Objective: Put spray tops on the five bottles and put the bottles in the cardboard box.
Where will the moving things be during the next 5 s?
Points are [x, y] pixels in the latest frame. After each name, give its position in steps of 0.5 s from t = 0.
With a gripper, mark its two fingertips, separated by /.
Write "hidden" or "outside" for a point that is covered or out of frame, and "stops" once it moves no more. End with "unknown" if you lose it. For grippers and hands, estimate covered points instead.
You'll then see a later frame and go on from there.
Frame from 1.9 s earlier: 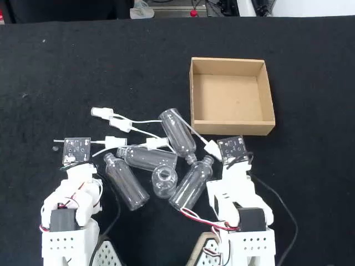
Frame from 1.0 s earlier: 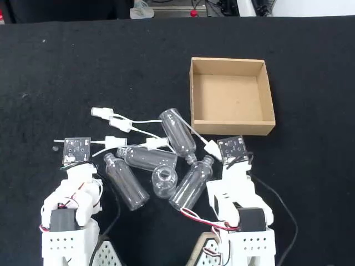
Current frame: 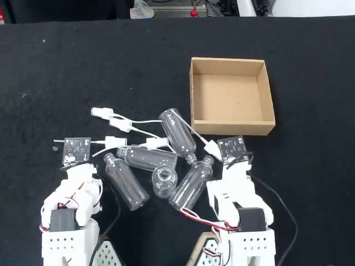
right gripper: [225, 168]/[231, 166] [225, 168]/[231, 166] [225, 168]/[231, 166] [224, 165]/[233, 163] [222, 151]/[239, 150] [227, 136]/[250, 134] [243, 120]/[268, 117] [222, 128]/[247, 120] [191, 143]/[217, 129] [161, 157]/[187, 137] [147, 177]/[171, 152]

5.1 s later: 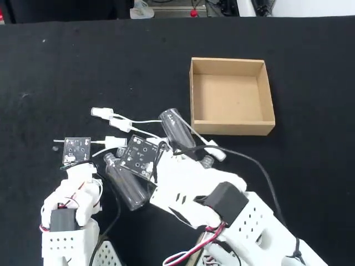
clear plastic bottle: hidden hidden hidden hidden [166, 181] [168, 178] [164, 180] [168, 159] [171, 138] [175, 128] [179, 136]
right gripper: [145, 181]/[169, 155] [140, 192]/[166, 155] [141, 191]/[168, 155] [141, 190]/[170, 155] [145, 187]/[172, 156] [155, 180]/[174, 163] [148, 184]/[171, 162] [153, 164]/[175, 144] [157, 143]/[179, 126] [162, 134]/[184, 118] [166, 141]/[188, 125]

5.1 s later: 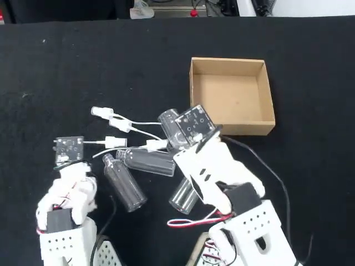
white spray top with tube: [116, 116] [118, 115] [118, 115] [118, 115] [118, 115] [118, 115] [115, 116] [97, 107] [76, 93] [94, 94] [125, 102]
left gripper: [75, 167]/[82, 167] [47, 147]/[56, 149] [59, 144]/[79, 149] [69, 135]/[96, 140] [81, 123]/[105, 115] [92, 117]/[106, 103] [95, 112]/[104, 101] [79, 97]/[89, 87] [59, 75]/[73, 66] [81, 62]/[100, 56] [122, 56]/[142, 54]

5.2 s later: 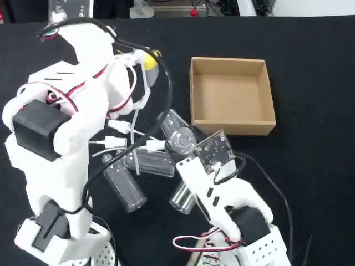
white spray top with tube: [138, 105] [127, 115] [86, 140] [85, 135] [98, 118] [132, 115] [168, 115] [181, 108] [170, 98] [169, 99] [164, 109]
left gripper: [139, 54]/[159, 54] [125, 65]/[148, 66] [88, 88]/[111, 93] [82, 88]/[103, 94] [89, 80]/[111, 86] [129, 84]/[149, 93] [169, 86]/[188, 97] [182, 80]/[200, 90] [165, 69]/[183, 77] [164, 69]/[182, 77] [158, 81]/[177, 91]

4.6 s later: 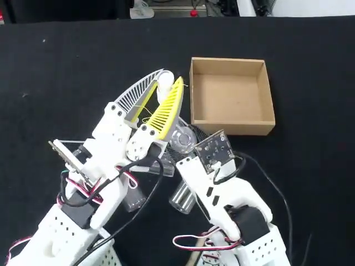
white spray top with tube: [169, 99] [163, 111] [177, 110] [174, 105] [170, 105] [168, 108] [176, 108] [181, 113] [180, 123] [181, 131] [183, 138]
left gripper: [164, 69]/[181, 76] [156, 84]/[175, 94] [176, 85]/[194, 95] [171, 78]/[189, 88] [166, 77]/[184, 87] [164, 82]/[183, 93] [175, 84]/[192, 94] [182, 92]/[197, 101] [180, 105]/[194, 114] [174, 107]/[189, 115] [165, 101]/[183, 109]

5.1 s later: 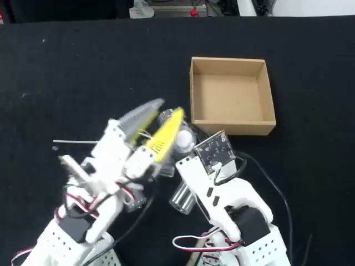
clear plastic bottle: [183, 140] [204, 131] [220, 106] [220, 78] [219, 69] [211, 69] [206, 70] [204, 68] stops
white spray top with tube: [184, 139] [205, 129] [221, 104] [221, 67] [219, 55] [211, 56] [206, 57] [203, 54] [202, 51] stops
left gripper: [164, 100]/[181, 108] [112, 97]/[129, 98] [99, 107]/[115, 107] [99, 111]/[115, 111] stops
right gripper: [166, 141]/[189, 124] [187, 128]/[214, 115] [203, 102]/[232, 93] [205, 75]/[233, 69] [204, 66]/[231, 64] [197, 67]/[222, 64] [193, 68]/[218, 65] [190, 63]/[215, 62] [188, 59]/[216, 60] [190, 58]/[221, 60] [193, 58]/[228, 60]

